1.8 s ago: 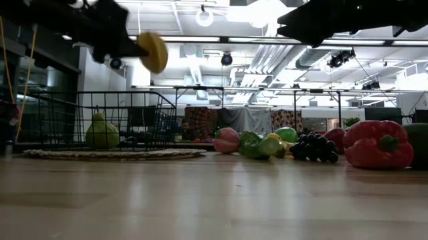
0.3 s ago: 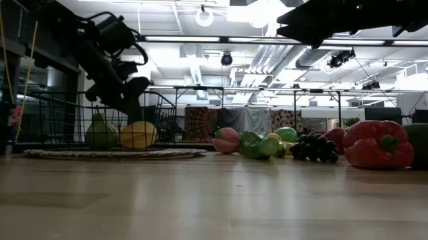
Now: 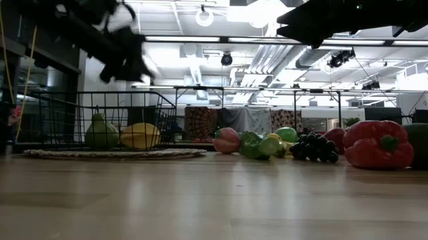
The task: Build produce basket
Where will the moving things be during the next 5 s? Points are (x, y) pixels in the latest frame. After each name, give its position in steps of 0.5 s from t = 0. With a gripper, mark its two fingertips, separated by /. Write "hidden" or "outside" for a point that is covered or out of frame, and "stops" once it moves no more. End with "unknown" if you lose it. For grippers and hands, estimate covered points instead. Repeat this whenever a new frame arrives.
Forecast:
yellow banana: (286, 148) (286, 148) (286, 148) (286, 148) (286, 148) (287, 148) (292, 145) (272, 117) (249, 85) (225, 53) (201, 54)
yellow lemon: (273, 142) (273, 142) (273, 142) (273, 142) (273, 142) (273, 143) (274, 143) (276, 143) (279, 144) stops
smooth green oval fruit: (286, 138) (286, 138) (286, 138) (286, 138) (287, 138) (297, 139) (319, 138) (323, 138) stops
robot's left gripper: (149, 81)/(155, 76) (156, 9)/outside (156, 14)/(153, 4) (157, 16)/(154, 6) (157, 17)/(155, 8) (157, 17)/(155, 8) (157, 17)/(155, 8) (157, 17)/(155, 8) (157, 15)/(153, 5) (174, 29)/(171, 19) (195, 39)/(193, 26)
robot's right gripper: (276, 22)/(276, 33) (276, 22)/(276, 33) (285, 63)/(296, 71) (289, 119)/(304, 125) (275, 141)/(291, 144) (275, 154)/(291, 155) (284, 155)/(293, 155) (268, 103)/(275, 105) (239, 57)/(242, 63) (218, 56)/(221, 61) (192, 61)/(194, 65)

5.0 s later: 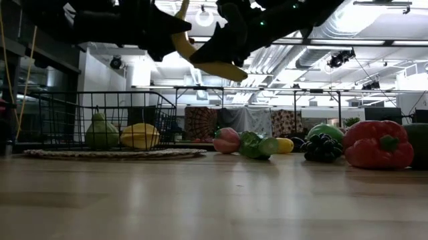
yellow banana: (201, 54) (202, 55) (194, 61) (167, 50) (149, 46) (136, 64) (124, 81) (114, 97) (112, 105) (113, 141) (113, 142)
robot's left gripper: (195, 40)/(192, 27) (194, 40)/(192, 34) (189, 50)/(189, 47) (156, 31)/(156, 27) (141, 29)/(140, 25) (135, 44)/(138, 41) (119, 64)/(123, 61) (109, 79)/(113, 76) (108, 81)/(114, 78) (118, 70)/(125, 65) (144, 28)/(145, 19)
robot's right gripper: (192, 61)/(194, 65) (192, 63)/(195, 67) (195, 62)/(201, 66) (228, 67)/(234, 68) (257, 42)/(261, 50) stops

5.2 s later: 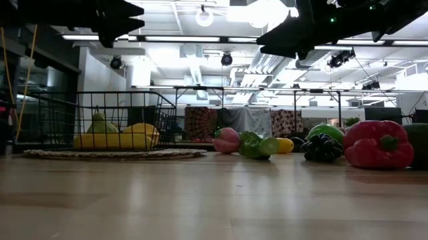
robot's right gripper: (257, 44)/(260, 52) (257, 44)/(260, 52) (257, 44)/(260, 52) (257, 46)/(262, 53) (257, 45)/(262, 53) (257, 45)/(262, 53) (257, 45)/(262, 53) (257, 43)/(263, 52) (272, 85)/(284, 92) (278, 113)/(291, 115) (278, 138)/(287, 135)

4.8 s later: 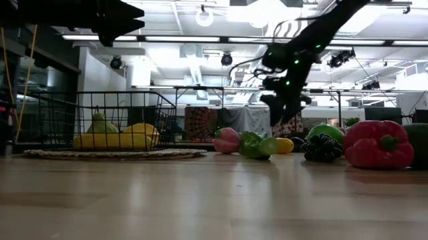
yellow lemon: (282, 145) (284, 145) (285, 145) (286, 132) (269, 88) (264, 79) (259, 71) (259, 71) (259, 70) (257, 67) (254, 58)
robot's left gripper: (144, 24)/(144, 15) (145, 25)/(144, 15) (145, 25)/(144, 15) (145, 27)/(144, 18) (145, 26)/(144, 17) (145, 26)/(144, 17) (145, 26)/(144, 17) (145, 26)/(144, 17) (145, 27)/(144, 18) (151, 34)/(150, 21) (158, 37)/(158, 21)
robot's right gripper: (273, 128)/(283, 126) (282, 146)/(290, 142) (284, 148)/(291, 144) (291, 140)/(295, 138) (265, 82)/(269, 86) (259, 72)/(262, 77) (258, 72)/(261, 76) (258, 72)/(261, 76) (258, 72)/(261, 76) (258, 71)/(261, 76) (255, 64)/(258, 69)

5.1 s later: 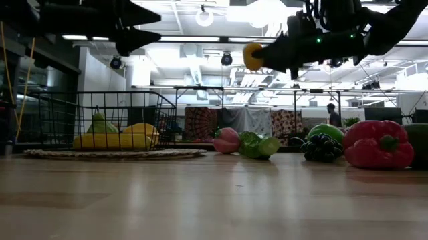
yellow lemon: (253, 57) (222, 41) (203, 35) (204, 39) (193, 41) (170, 45) (156, 63) (151, 91) (146, 115) (146, 123) (145, 131)
robot's left gripper: (162, 36)/(162, 20) (186, 43)/(185, 28) (203, 45)/(203, 30) (205, 41)/(205, 34) (196, 45)/(197, 40) (169, 41)/(169, 37) (156, 64)/(158, 60) (144, 96)/(147, 92) (145, 98)/(150, 93) (159, 49)/(161, 37) (155, 25)/(153, 12)
robot's right gripper: (252, 57)/(254, 63) (215, 39)/(216, 46) (203, 35)/(203, 42) (203, 38)/(204, 47) (211, 46)/(214, 57) (245, 51)/(247, 60) (253, 42)/(254, 52) stops

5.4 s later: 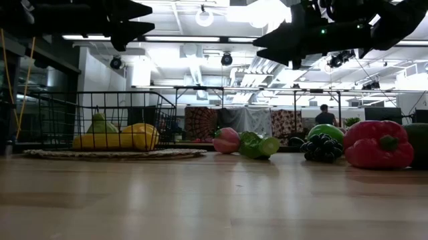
robot's right gripper: (253, 46)/(256, 55) (256, 55)/(263, 65) (257, 77)/(265, 84) (266, 92)/(277, 95) (278, 103)/(288, 103) (285, 108)/(305, 105) (284, 109)/(303, 108) (284, 109)/(306, 110) stops

